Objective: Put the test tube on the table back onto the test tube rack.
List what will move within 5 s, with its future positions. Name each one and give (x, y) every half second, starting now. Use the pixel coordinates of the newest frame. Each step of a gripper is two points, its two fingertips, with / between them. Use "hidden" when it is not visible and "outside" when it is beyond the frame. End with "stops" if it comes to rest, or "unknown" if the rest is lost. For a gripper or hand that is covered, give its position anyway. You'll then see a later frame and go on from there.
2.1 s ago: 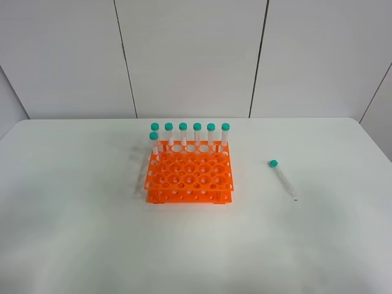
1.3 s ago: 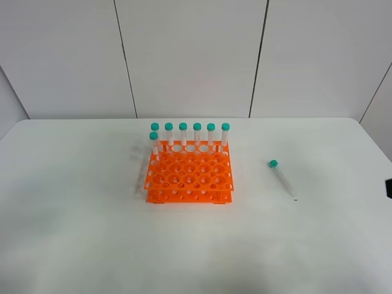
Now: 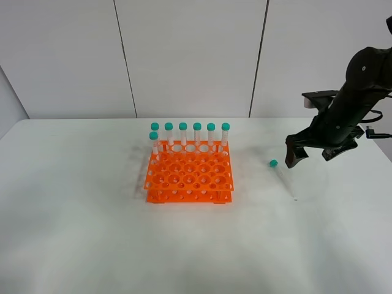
clear test tube with teal cap: (283, 179) (283, 179) (283, 179) (283, 179) (283, 179) (283, 179) (283, 179) (284, 178) (291, 164) (295, 140) (272, 150)
right gripper: (289, 168)/(326, 160) (278, 179)/(313, 173) (272, 181)/(306, 176) (270, 184)/(303, 179) (270, 185)/(303, 180) (271, 185)/(305, 180) (275, 186)/(302, 181) (281, 186)/(297, 183) (291, 174)/(299, 172) (294, 153)/(302, 152) (272, 164)/(279, 166)

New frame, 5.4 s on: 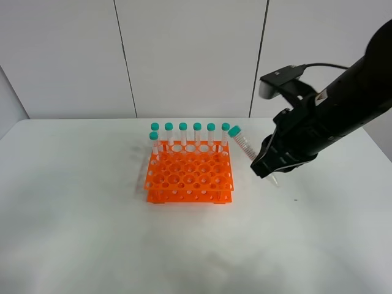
clear test tube with teal cap: (255, 157) (232, 156) (210, 154) (198, 150) (198, 148) (198, 146) stops
left gripper: outside outside outside (115, 108)/(96, 126) (172, 111)/(153, 128) (192, 116)/(173, 131) (191, 116)/(177, 128) (189, 118)/(181, 124) stops
right gripper: (256, 173)/(263, 176) (234, 170)/(241, 173) (212, 167)/(219, 170) (199, 162)/(206, 165) (198, 160)/(206, 163) (198, 157)/(206, 160) (198, 157)/(206, 160) (198, 156)/(206, 159) (196, 149)/(226, 152) (255, 128)/(297, 120) (319, 146)/(370, 140)

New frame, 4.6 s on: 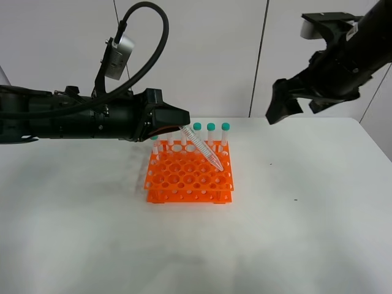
clear test tube with teal cap: (198, 145) (199, 145) (200, 145) (200, 145) (200, 145) (200, 145) (200, 145) (194, 141) (177, 133) (160, 124) (155, 122)
left gripper: (189, 118)/(182, 124) (190, 118)/(182, 124) (190, 118)/(183, 124) (190, 118)/(183, 124) (190, 118)/(183, 124) (190, 118)/(183, 124) (190, 118)/(183, 124) (185, 116)/(179, 120) (170, 111)/(167, 109) (155, 105)/(155, 99) (153, 106)/(155, 97)
right gripper: (270, 123)/(314, 112) (325, 151)/(375, 144) (349, 177)/(391, 171) (364, 210)/(391, 206) (380, 243)/(391, 241) (390, 265)/(391, 263) outside outside outside outside outside

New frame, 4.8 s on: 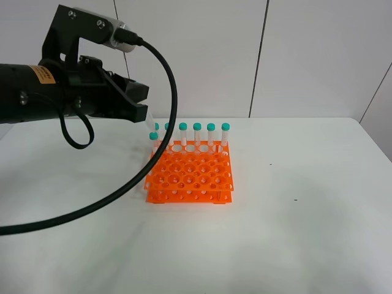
clear test tube with teal cap: (149, 118) (168, 129) (172, 131) (173, 131) (173, 131) (172, 139) (171, 143) (171, 144) (170, 145) (169, 146) (169, 143)
left gripper: (145, 102)/(147, 92) (169, 114)/(171, 108) (174, 117)/(176, 111) (174, 117)/(177, 111) (174, 117)/(177, 111) (172, 124)/(175, 119) (171, 129)/(174, 123) (171, 130)/(174, 124) (171, 130)/(174, 125) (169, 131)/(172, 126) (170, 128)/(173, 123)

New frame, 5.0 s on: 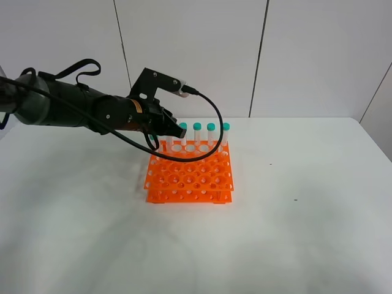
clear test tube with teal cap: (169, 143) (169, 147) (170, 151) stops
left gripper: (170, 128)/(173, 123) (169, 133)/(172, 127) (169, 137)/(172, 132) (169, 136)/(172, 130) (170, 136)/(173, 130) (171, 139)/(174, 133) (171, 142)/(176, 131) (165, 119)/(172, 100) (147, 114)/(154, 90) (125, 152)/(93, 143) (58, 163)/(20, 164)

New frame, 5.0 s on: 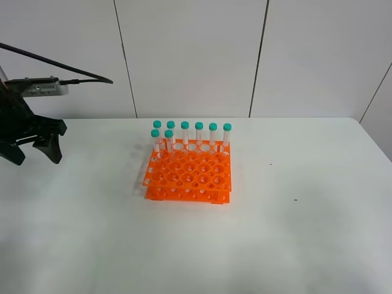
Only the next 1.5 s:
left gripper: (58, 163)/(20, 164) (20, 221)/(0, 222) outside outside

